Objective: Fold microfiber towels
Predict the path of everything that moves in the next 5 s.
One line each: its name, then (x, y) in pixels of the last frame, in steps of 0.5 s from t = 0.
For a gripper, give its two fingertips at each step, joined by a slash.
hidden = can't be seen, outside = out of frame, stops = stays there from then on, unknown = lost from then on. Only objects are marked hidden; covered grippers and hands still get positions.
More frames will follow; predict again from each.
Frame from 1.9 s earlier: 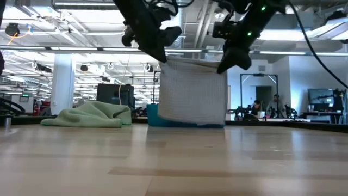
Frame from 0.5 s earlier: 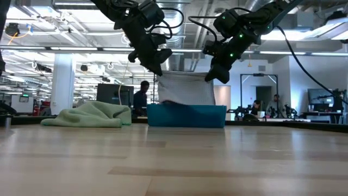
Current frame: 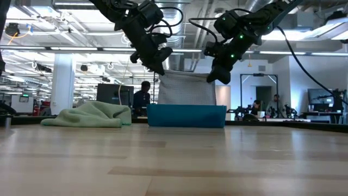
white folded towel: (188, 93) (191, 107) (191, 107) (191, 108) (191, 108) (191, 108) (191, 108) (191, 108) (191, 108) (191, 108) hidden
green microfiber towel: (91, 116) (91, 116) (91, 116) (91, 116) (92, 116) (101, 118) (102, 119) (107, 121) (111, 122) stops
robot's left gripper: (161, 75)/(162, 75) (154, 75)/(160, 76) (131, 90)/(137, 92) (105, 106)/(111, 108) (99, 122)/(105, 125) (116, 130)/(121, 130) (117, 130)/(119, 129) (133, 140)/(134, 135) (118, 87)/(117, 86) (101, 62)/(100, 61) (100, 61)/(99, 61)
robot's right gripper: (208, 82)/(208, 81) (209, 84)/(210, 80) (213, 73)/(216, 67) (213, 68)/(213, 65) (209, 57)/(208, 57) (213, 46)/(209, 47) (221, 47)/(214, 48) (223, 49)/(216, 50) (222, 78)/(205, 74) (191, 99)/(168, 84) (179, 113)/(159, 100)

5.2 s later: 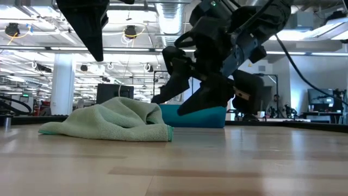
green microfiber towel: (111, 122) (110, 122) (108, 121) (105, 121) (117, 114) (136, 100) (140, 95) (142, 91) (144, 88) (146, 87) (147, 87)
robot's left gripper: (101, 61)/(99, 61) (105, 60)/(104, 60) (104, 60)/(104, 59) (104, 60)/(104, 59) (103, 60)/(104, 59) (102, 84)/(105, 82) (119, 82)/(119, 86) (129, 69)/(133, 72) (136, 79)/(141, 81) (134, 112)/(139, 114) (144, 116)/(149, 121)
robot's right gripper: (179, 113)/(159, 100) (172, 136)/(153, 118) (159, 129)/(142, 109) (155, 127)/(141, 110) (153, 105)/(153, 104) (178, 45)/(178, 45) (163, 36)/(163, 36) (160, 29)/(160, 29) (162, 26)/(162, 26) stops

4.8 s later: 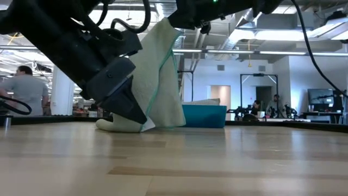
green microfiber towel: (147, 87) (148, 87) (148, 86) (148, 85) (148, 85) (146, 85) (148, 85) (154, 87) (163, 82) (159, 68) (166, 56)
robot's left gripper: (140, 119)/(145, 121) (154, 112)/(155, 121) (154, 105)/(158, 114) (144, 85)/(151, 94) (137, 64)/(145, 73) (132, 48)/(140, 59) (137, 42)/(143, 56) (148, 59)/(156, 68) (151, 66)/(156, 77) (151, 73)/(157, 83) (149, 76)/(157, 84)
robot's right gripper: (163, 24)/(163, 24) (163, 25)/(163, 25) (163, 25)/(163, 25) (165, 26)/(165, 26) (166, 27)/(166, 28) (166, 29)/(167, 29) (166, 29)/(167, 29) (166, 29)/(167, 29) (167, 18)/(167, 18) outside outside

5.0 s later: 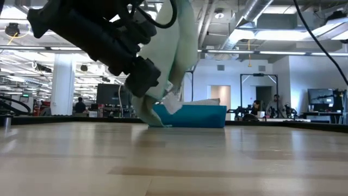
green microfiber towel: (166, 56) (176, 60) (177, 60) (178, 60) (179, 60) (179, 60) (179, 59) (179, 59) (183, 64) (202, 64) (194, 72)
robot's left gripper: (149, 76)/(157, 84) (151, 70)/(160, 78) (160, 84)/(164, 93) (182, 84)/(186, 92) (179, 93)/(183, 103) (180, 83)/(185, 93) (187, 84)/(192, 93) (183, 86)/(185, 89) (184, 69)/(184, 69) (161, 18)/(161, 18) outside
robot's right gripper: outside outside outside outside outside outside outside outside (190, 4)/(190, 4) (221, 9)/(221, 9) (238, 15)/(238, 15)

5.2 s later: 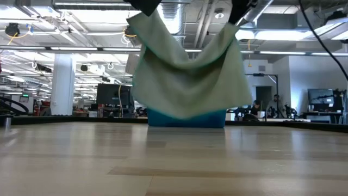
green microfiber towel: (190, 75) (194, 98) (204, 109) (207, 120) (209, 131) (207, 137) (207, 139) (207, 139) (208, 138) (208, 138) (205, 134)
robot's left gripper: (150, 9)/(150, 9) (152, 34)/(152, 34) (133, 50)/(133, 50) (102, 68)/(102, 68) (92, 89)/(91, 88) (92, 90)/(87, 83) (48, 103)/(39, 91) (56, 138)/(41, 136) (73, 130)/(62, 128) (74, 125)/(73, 125) (70, 96)/(70, 96)
robot's right gripper: (230, 26)/(230, 26) (242, 51)/(242, 51) (296, 78)/(296, 78) outside outside outside/(335, 94) outside outside outside outside outside

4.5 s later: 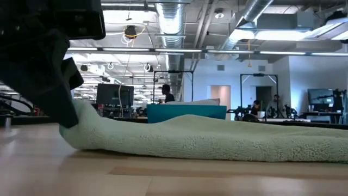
green microfiber towel: (208, 138) (205, 134) (202, 129) (198, 125) (195, 124) (204, 94) (190, 103) (184, 112) (184, 114) (190, 117) (194, 119)
robot's left gripper: (74, 125)/(73, 125) (70, 96)/(70, 96) (76, 70)/(76, 70) (80, 64)/(80, 64) (70, 58)/(70, 58) (84, 15)/(84, 15) (94, 68)/(94, 68) (113, 86)/(113, 86) (120, 90)/(121, 90) (119, 95)/(128, 93) (131, 69)/(136, 62)
robot's right gripper: outside outside outside outside outside outside (273, 87)/(273, 87) (251, 95)/(251, 95) (249, 95)/(250, 96) (246, 95)/(251, 100) (246, 56)/(247, 66)

